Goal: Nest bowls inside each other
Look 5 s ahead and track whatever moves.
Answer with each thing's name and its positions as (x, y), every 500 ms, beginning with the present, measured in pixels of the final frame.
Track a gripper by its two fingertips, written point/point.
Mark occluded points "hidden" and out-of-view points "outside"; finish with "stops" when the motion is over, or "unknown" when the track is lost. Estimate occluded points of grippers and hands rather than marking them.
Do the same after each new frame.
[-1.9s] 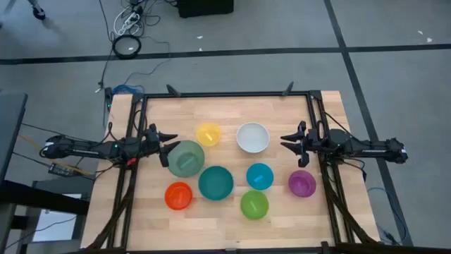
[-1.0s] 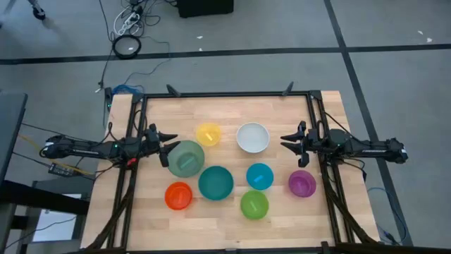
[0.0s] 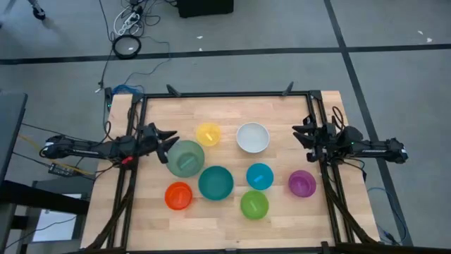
white bowl: (253, 138) (253, 138) (253, 138) (253, 138) (253, 137) (254, 136) (254, 134) (218, 135) (195, 140) (190, 148) (186, 157)
robot's left gripper: (177, 132)/(179, 138) (173, 126)/(176, 130) (168, 119)/(172, 124) (156, 117)/(161, 123) (157, 127)/(161, 133) (159, 126)/(163, 132) (160, 122)/(165, 128) (170, 114)/(175, 120) (160, 97)/(166, 102) stops
robot's right gripper: (294, 132)/(293, 128) (294, 128)/(293, 124) (283, 121)/(284, 117) (246, 125)/(248, 120) (240, 145)/(243, 140) (242, 152)/(245, 146) (247, 150)/(247, 150) (205, 156)/(205, 156) (191, 160)/(191, 160) (189, 165)/(189, 165) (191, 171)/(191, 164)

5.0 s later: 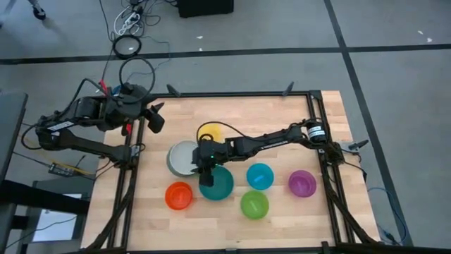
dark teal bowl: (216, 183) (216, 183) (217, 183) (215, 181) (203, 173) (192, 165) (182, 159) stops
robot's left gripper: (158, 98)/(163, 103) (153, 109)/(159, 115) (155, 116)/(160, 122) (158, 116)/(163, 121) (166, 113)/(171, 118) (172, 100)/(177, 106) (172, 100)/(177, 107) (172, 102)/(176, 108) (164, 111)/(169, 117) (168, 122)/(172, 128) (170, 123)/(175, 129)
robot's right gripper: (191, 171)/(191, 164) (225, 163)/(226, 157) (227, 175)/(228, 168) (226, 170)/(226, 169) (211, 155)/(211, 155) (190, 142)/(190, 142) (190, 149)/(192, 142) (188, 141)/(190, 135) (225, 149)/(226, 143) (252, 170)/(254, 163) (248, 184)/(251, 179)

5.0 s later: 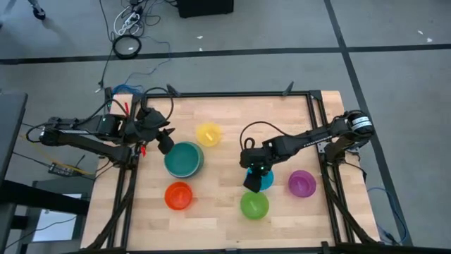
blue bowl: (260, 176) (260, 176) (259, 176) (248, 169) (223, 161) (187, 158) stops
robot's left gripper: (170, 123)/(175, 129) (170, 121)/(175, 127) (171, 121)/(175, 126) (171, 120)/(176, 125) (175, 114)/(180, 120) (179, 111)/(184, 117) (178, 112)/(183, 118) (178, 113)/(182, 119) (177, 113)/(182, 119) (178, 113)/(182, 119) (175, 109)/(180, 115)
robot's right gripper: (248, 184)/(251, 179) (246, 182)/(248, 177) (246, 183)/(248, 178) (242, 183)/(243, 180) (211, 160)/(211, 160) (186, 173)/(186, 172) (205, 158)/(204, 150) (214, 146)/(214, 138) (212, 151)/(212, 144) (214, 146)/(214, 145) (200, 156)/(200, 156)

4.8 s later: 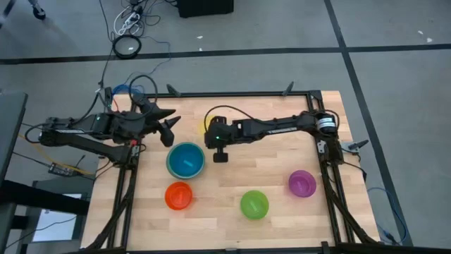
yellow bowl: (211, 126) (197, 147) (187, 159) stops
lime green bowl: (254, 205) (254, 205) (254, 205) (254, 205) (254, 205) (254, 205) (252, 203) (243, 195) (216, 167) (199, 156) (191, 158)
robot's left gripper: (176, 111)/(180, 117) (175, 109)/(180, 115) (175, 109)/(180, 115) (174, 113)/(178, 119) (175, 121)/(179, 128) (176, 128)/(179, 134) (176, 134)/(179, 140) (176, 130)/(178, 137) (175, 126)/(178, 133) (173, 122)/(177, 128) (180, 121)/(184, 126)
robot's right gripper: (209, 142)/(209, 142) (193, 170)/(193, 170) (189, 169)/(189, 164) (233, 164)/(233, 158) (253, 193)/(255, 188) (254, 194)/(256, 188) (255, 198)/(256, 194) (244, 184)/(244, 184) (206, 148)/(206, 148) (200, 141)/(200, 141) (189, 146)/(189, 146)

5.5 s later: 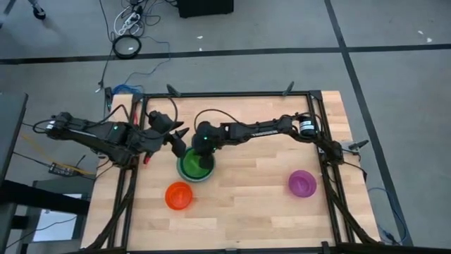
sage green bowl: (196, 164) (200, 162) (203, 159) (206, 157) stops
white bowl: (197, 164) (200, 161) (204, 158) (207, 156) stops
dark teal bowl: (197, 163) (201, 160) (205, 157) (208, 155) stops
lime green bowl: (197, 162) (201, 159) (205, 156) (208, 153) stops
orange bowl: (178, 195) (178, 195) (178, 195) (178, 195) (178, 195) (178, 195) (178, 195) (178, 196) (176, 199) (185, 182) (197, 159)
robot's left gripper: (184, 123)/(189, 128) (183, 123)/(188, 128) (183, 123)/(188, 128) (174, 128)/(180, 132) (172, 145)/(176, 151) (167, 173)/(168, 180) (170, 183)/(170, 190) (169, 185)/(171, 192) (172, 188)/(173, 190) (179, 180)/(179, 180) (195, 141)/(195, 141)
robot's right gripper: (194, 154)/(194, 153) (205, 153)/(204, 146) (212, 140)/(211, 132) (235, 130)/(235, 123) (255, 130)/(256, 124) (270, 136)/(272, 131) (270, 145)/(272, 139) (267, 144)/(269, 138) (266, 141)/(268, 135) (265, 139)/(268, 133) (265, 136)/(268, 131)

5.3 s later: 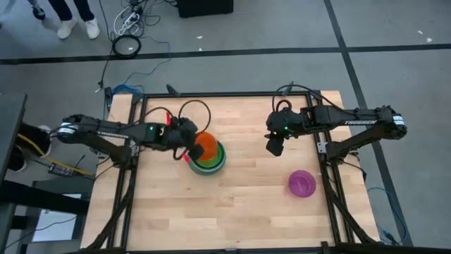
purple bowl: (302, 183) (302, 183) (302, 183) (302, 183) (302, 183) (302, 183) (302, 183) (296, 181) (272, 175) (235, 161) (212, 152)
robot's left gripper: (198, 136)/(198, 136) (199, 144)/(199, 145) (199, 140)/(201, 142) (203, 134)/(205, 136) (187, 128)/(188, 131) (179, 135)/(180, 137) (179, 136)/(181, 139) (179, 135)/(181, 137) stops
robot's right gripper: (265, 136)/(268, 131) (266, 137)/(268, 132) (266, 138)/(268, 133) (272, 137)/(275, 131) (300, 150)/(303, 145) (302, 174)/(304, 168) (302, 176)/(303, 171) (301, 176)/(301, 176) (270, 159)/(270, 159) (227, 144)/(227, 144) (209, 145)/(209, 145)

